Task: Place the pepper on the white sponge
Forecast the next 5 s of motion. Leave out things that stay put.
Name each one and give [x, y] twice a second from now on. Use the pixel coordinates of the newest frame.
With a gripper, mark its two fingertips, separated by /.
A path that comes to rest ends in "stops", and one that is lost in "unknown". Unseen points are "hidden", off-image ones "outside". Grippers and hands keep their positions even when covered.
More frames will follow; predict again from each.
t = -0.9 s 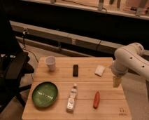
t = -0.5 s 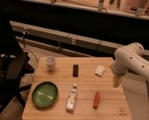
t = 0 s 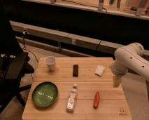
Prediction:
robot's right gripper: [115, 86]/[111, 69] [115, 86]/[111, 69] [115, 86]/[111, 69] [114, 88]/[106, 71] [114, 89]/[103, 73] [112, 89]/[99, 75] [111, 90]/[96, 78] [110, 90]/[94, 80] [108, 91]/[92, 82] [107, 93]/[90, 85] [106, 94]/[90, 87]

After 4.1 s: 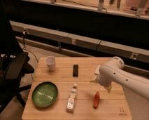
robot's right gripper: [108, 92]/[91, 83] [106, 93]/[90, 85] [106, 94]/[90, 87] [106, 96]/[89, 89] [106, 97]/[90, 90] [106, 98]/[90, 91] [105, 99]/[90, 92] [105, 100]/[90, 93] stops

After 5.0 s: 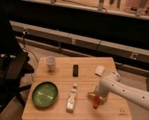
red pepper: [96, 100] [96, 99] [96, 97] [96, 96] [95, 94] [95, 93] [95, 92] [94, 90] [94, 89] [94, 88] [94, 86]
robot's right gripper: [105, 101]/[89, 94] [105, 101]/[89, 94] [105, 101]/[89, 93] [104, 101]/[89, 93] [101, 100]/[93, 96] [97, 99]/[96, 98] [97, 92]/[96, 92] [97, 89]/[96, 89] [97, 86]/[96, 86] [96, 86]/[96, 85] [95, 85]/[94, 85]

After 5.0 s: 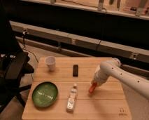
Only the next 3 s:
red pepper: [94, 86] [93, 85] [93, 85] [93, 84] [92, 83] [92, 83] [92, 82]
robot's right gripper: [95, 85]/[94, 85] [95, 85]/[94, 84] [95, 84]/[94, 83] [95, 83]/[94, 83] [94, 83]/[94, 82] [94, 82]/[93, 81] [93, 81]/[93, 80]

